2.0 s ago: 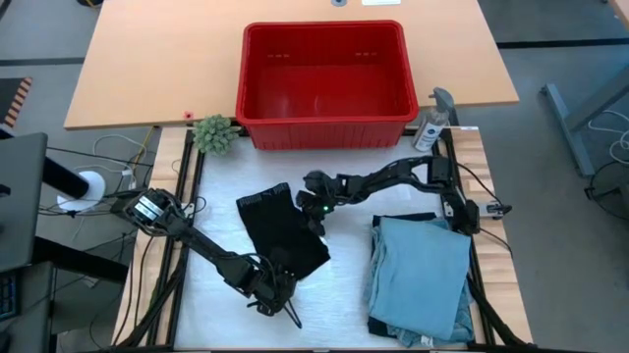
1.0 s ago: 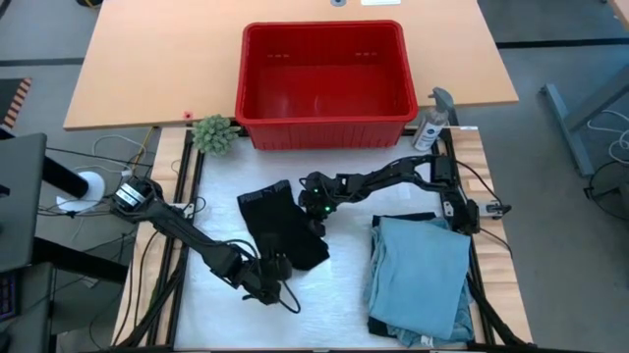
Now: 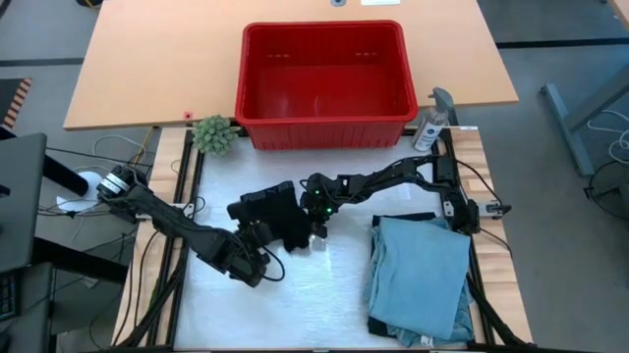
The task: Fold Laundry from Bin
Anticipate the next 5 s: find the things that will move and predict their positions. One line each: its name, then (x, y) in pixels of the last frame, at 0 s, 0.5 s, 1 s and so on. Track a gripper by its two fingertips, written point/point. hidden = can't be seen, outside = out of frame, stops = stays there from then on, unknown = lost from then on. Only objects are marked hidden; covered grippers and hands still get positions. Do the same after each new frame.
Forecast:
robot's left gripper: (269, 222)/(269, 222) (258, 208)/(258, 208) (265, 200)/(265, 201) (275, 201)/(279, 209) (268, 186)/(275, 198) (276, 238)/(274, 252) (289, 253)/(284, 267) (291, 242)/(287, 256) (286, 235)/(282, 248) (287, 241)/(286, 245) (286, 246)/(286, 246)
robot's right gripper: (308, 231)/(308, 230) (310, 237)/(310, 237) (312, 245)/(312, 245) (313, 246)/(313, 246) (313, 247)/(313, 247) (313, 247)/(313, 247) (313, 247)/(313, 247) (313, 247)/(313, 247) (313, 248)/(313, 248) (313, 248)/(313, 248) (310, 243)/(310, 240)

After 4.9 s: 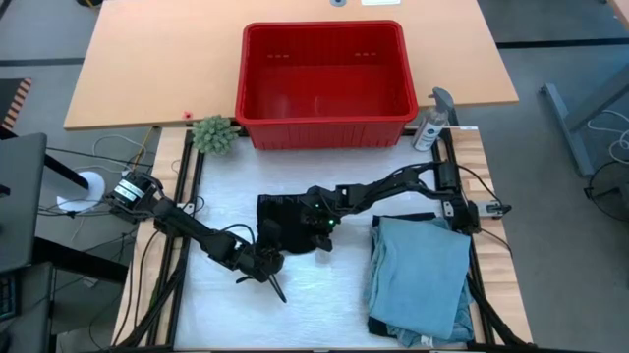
black garment: (287, 224) (287, 220) (286, 220) (287, 219) (286, 218) (284, 213) (282, 210) (281, 203) stops
robot's left gripper: (287, 245)/(286, 245) (286, 247)/(286, 247) (286, 247)/(286, 247) (297, 236)/(297, 236) (299, 205)/(299, 205) (297, 193)/(297, 193) (292, 192)/(292, 192) (300, 187)/(300, 189) (283, 189)/(282, 194) (282, 181)/(286, 190) (291, 210)/(293, 214)
robot's right gripper: (311, 246)/(311, 244) (313, 232)/(314, 230) (310, 228)/(310, 225) (314, 207)/(314, 204) (320, 212)/(320, 209) (303, 218)/(304, 215) (294, 208)/(294, 205) stops

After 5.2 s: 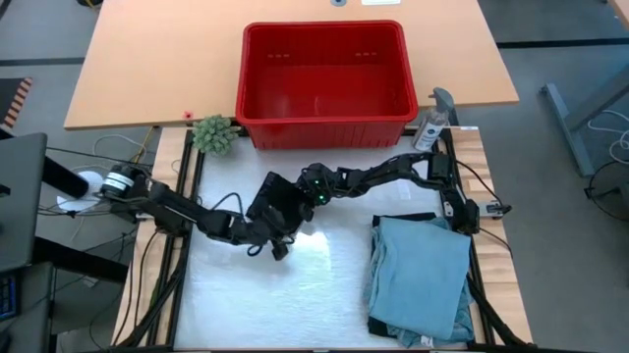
black garment: (279, 203) (281, 206) (287, 215) (288, 225) (287, 227) (285, 228) stops
robot's left gripper: (295, 223)/(296, 226) (286, 225)/(286, 225) (288, 240)/(288, 240) (286, 250)/(286, 251) (283, 255)/(284, 258) (265, 238)/(269, 246) (257, 229)/(264, 234) (257, 245)/(264, 244) (234, 232)/(242, 233) (237, 223)/(244, 223) (256, 233)/(261, 234)
robot's right gripper: (292, 205)/(293, 203) (292, 206)/(293, 205) (287, 185)/(288, 183) (296, 185)/(297, 183) (315, 196)/(315, 186) (299, 206)/(301, 192) (295, 220)/(298, 208) (293, 220)/(297, 208) (292, 221)/(296, 209) (289, 209)/(293, 197) (283, 215)/(286, 204)

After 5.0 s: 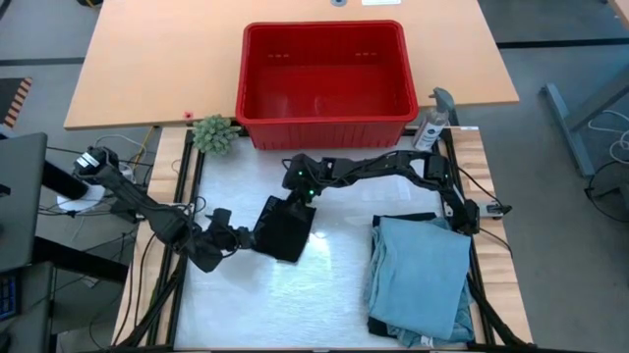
black garment: (282, 229) (282, 229) (282, 229) (282, 229) (280, 230) (276, 236) (272, 237) (271, 237) stops
robot's left gripper: (256, 233)/(261, 234) (257, 259)/(263, 262) (259, 232)/(266, 237) (259, 232)/(266, 237) (264, 239)/(265, 239) (260, 242)/(260, 242) (254, 240)/(254, 240) (253, 240)/(253, 240) (250, 246)/(250, 246) (236, 247)/(236, 247) (240, 263)/(243, 266)
robot's right gripper: (283, 215)/(286, 204) (282, 209)/(284, 197) (280, 204)/(281, 191) (280, 206)/(281, 193) (285, 208)/(286, 196) (288, 214)/(288, 202) (290, 228)/(289, 227) (286, 228)/(286, 228) stops

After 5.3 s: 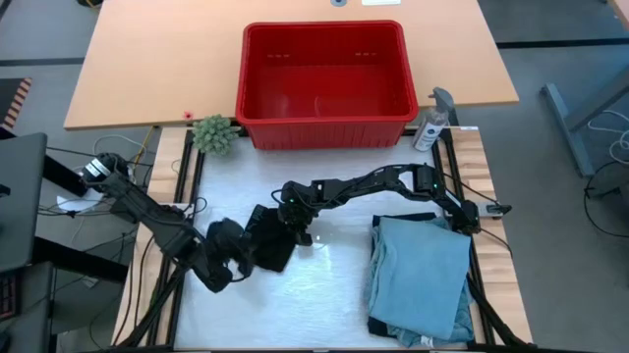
robot's left gripper: (247, 245)/(253, 251) (263, 228)/(269, 232) (258, 230)/(267, 237) (252, 219)/(260, 226) (256, 214)/(265, 222) (266, 221)/(274, 229) (269, 224)/(269, 224) (257, 216)/(257, 216) (246, 220)/(247, 221) (267, 222)/(269, 226) (274, 233)/(276, 238)

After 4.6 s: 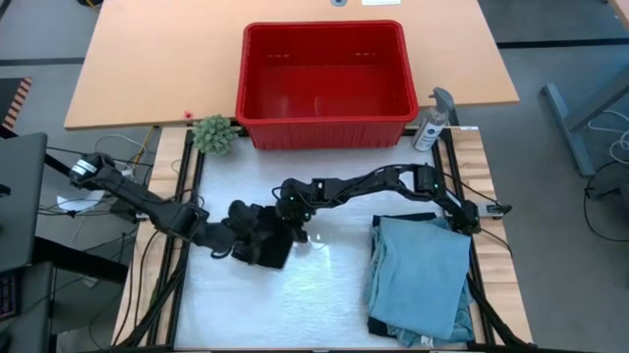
black garment: (264, 237) (264, 236) (260, 230) (260, 230) (261, 230) (261, 230) (262, 230) (261, 228) (270, 224) (292, 225) (331, 208)
robot's left gripper: (271, 226)/(273, 230) (278, 239)/(279, 243) (266, 233)/(269, 237) (266, 239)/(269, 243) (267, 240)/(270, 244) (267, 240)/(270, 245) (269, 241)/(271, 245) (270, 243)/(272, 247) (270, 251)/(271, 254) (249, 218)/(250, 220) (246, 207)/(247, 208)
robot's right gripper: (280, 229)/(280, 229) (280, 219)/(280, 218) (281, 234)/(280, 233) (281, 243)/(273, 228) (278, 247)/(269, 233) (284, 247)/(274, 235) (284, 254)/(273, 242) (278, 244)/(273, 235) (283, 243)/(283, 243) (292, 228)/(292, 228) (328, 198)/(328, 197)

